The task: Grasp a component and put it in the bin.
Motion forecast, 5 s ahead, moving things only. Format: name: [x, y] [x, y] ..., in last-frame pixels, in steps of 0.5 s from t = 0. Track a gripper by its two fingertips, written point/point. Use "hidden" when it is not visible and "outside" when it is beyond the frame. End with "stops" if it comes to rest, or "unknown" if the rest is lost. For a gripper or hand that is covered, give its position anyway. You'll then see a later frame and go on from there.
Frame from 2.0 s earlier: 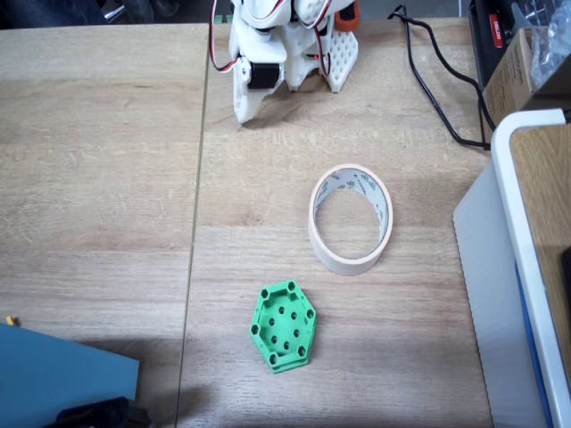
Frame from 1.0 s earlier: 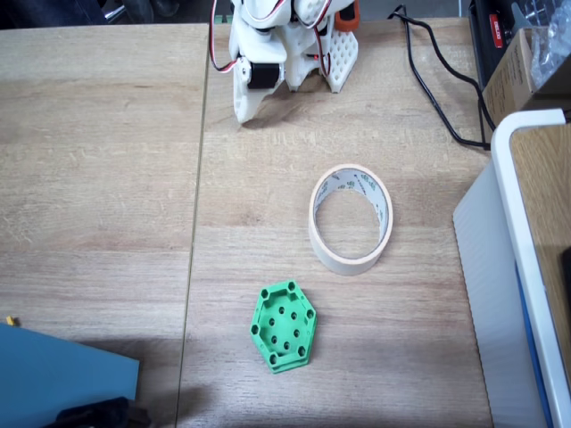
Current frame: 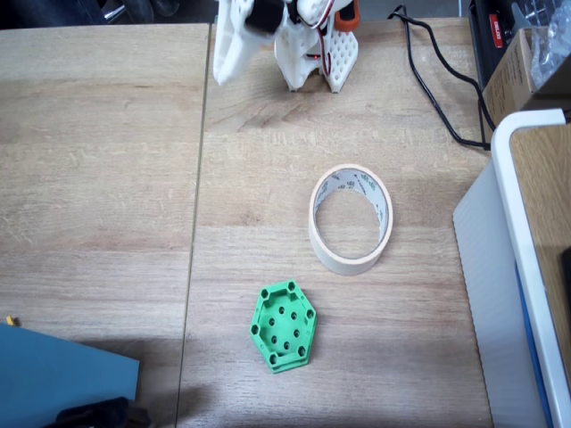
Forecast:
green hexagonal component: [283, 326] [283, 326] [283, 326] [283, 326] [283, 326] [283, 326] [283, 326] [282, 324] [278, 319] [282, 314] [293, 311]
gripper: [221, 104]/[221, 104] [210, 71]/[210, 71] [195, 125]/[195, 125] [202, 173]/[212, 181] [254, 232]/[270, 250] [272, 242]/[287, 259] [274, 242]/[288, 258] [275, 244]/[289, 260] [276, 245]/[284, 255] [275, 244]/[276, 245] [292, 246]/[297, 251]

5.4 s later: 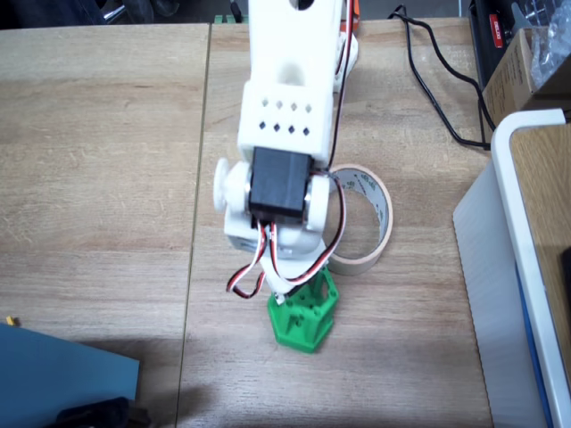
green hexagonal component: [302, 309] [300, 297] [299, 295] [287, 274] [285, 256] [368, 244] [359, 219] [358, 217] [357, 215] [355, 215] [351, 202]
gripper: [294, 242]/[302, 250] [294, 235]/[296, 237] [295, 235]/[295, 235] [289, 235]/[289, 235] [293, 223]/[293, 223] [372, 213]/[372, 213] [365, 197]/[365, 197] [363, 187]/[363, 187] [359, 181]/[359, 181] [357, 179]/[357, 179] [351, 173]/[355, 174]

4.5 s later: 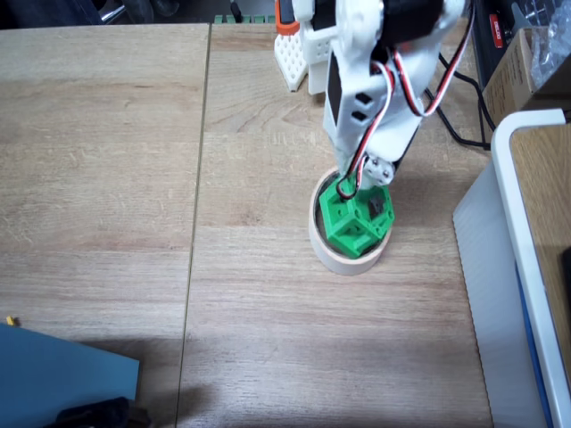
green hexagonal component: [355, 215] [351, 202] stops
gripper: [357, 179]/[357, 179] [351, 173]/[355, 174] [351, 172]/[364, 177] [349, 165]/[363, 169] [272, 166]/[276, 168] [168, 141]/[168, 142] [171, 111]/[171, 112] [192, 119]/[193, 119] [207, 124]/[207, 125] [238, 114]/[239, 114] [239, 114]/[240, 114]

